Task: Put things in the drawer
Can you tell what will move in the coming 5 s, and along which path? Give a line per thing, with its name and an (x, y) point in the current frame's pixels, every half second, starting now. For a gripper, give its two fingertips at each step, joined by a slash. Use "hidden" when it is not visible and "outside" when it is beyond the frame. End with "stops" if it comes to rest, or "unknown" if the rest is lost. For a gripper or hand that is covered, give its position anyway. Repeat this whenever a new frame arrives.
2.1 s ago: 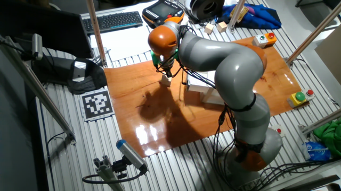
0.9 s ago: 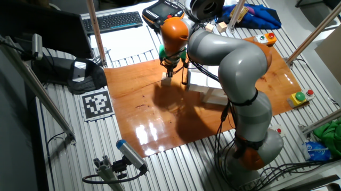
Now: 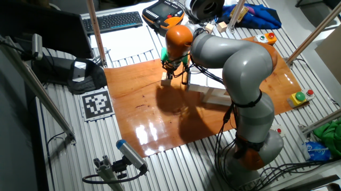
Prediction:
gripper: (168, 76)/(168, 76) (168, 74)/(168, 77) (168, 71)/(167, 79) (168, 70)/(167, 82) stops

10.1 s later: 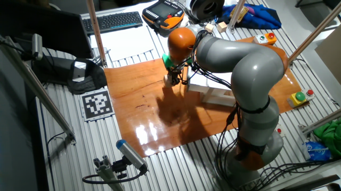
wooden block: (169, 81) (169, 81) (169, 81) (169, 80) (170, 77) (174, 74) (176, 74) (178, 74) (181, 73) (184, 73) (186, 74)
gripper: (169, 74)/(172, 83) (169, 75)/(173, 82) (169, 75)/(173, 82) (169, 74)/(173, 82) (169, 71)/(174, 79) (173, 67)/(178, 74) (174, 67)/(181, 74) (176, 68)/(184, 73) (177, 68)/(186, 73) (181, 68)/(190, 73) (182, 69)/(191, 73)

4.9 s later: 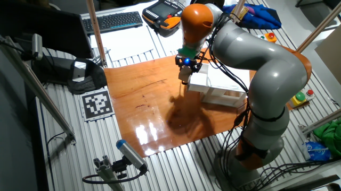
wooden block: (185, 74) (186, 74) (185, 74) (185, 75) (186, 75) (189, 73) (193, 72) (198, 72) (200, 74) stops
gripper: (182, 69)/(191, 73) (181, 70)/(191, 73) (181, 71)/(191, 73) (180, 71)/(190, 73) (180, 71)/(190, 72) (182, 71)/(192, 71) (187, 69)/(197, 69) (192, 69)/(202, 69) (194, 71)/(204, 71) stops

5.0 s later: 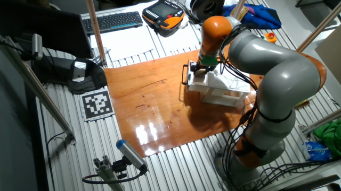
gripper: (194, 73)/(204, 73) (193, 73)/(203, 74) (193, 74)/(202, 75) (193, 75)/(202, 76) (193, 75)/(202, 76) (193, 75)/(202, 76) (192, 75)/(201, 75) (192, 74)/(202, 75) (190, 73)/(204, 74) (192, 72)/(202, 73) (192, 69)/(196, 70)

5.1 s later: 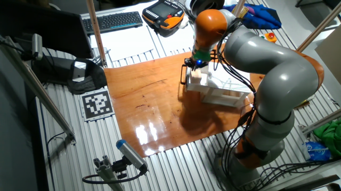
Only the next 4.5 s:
gripper: (192, 69)/(195, 69) (188, 69)/(188, 69) (182, 70)/(182, 70) (181, 70)/(181, 70) (180, 71)/(180, 71) (180, 72)/(181, 72) (178, 71)/(183, 72) stops

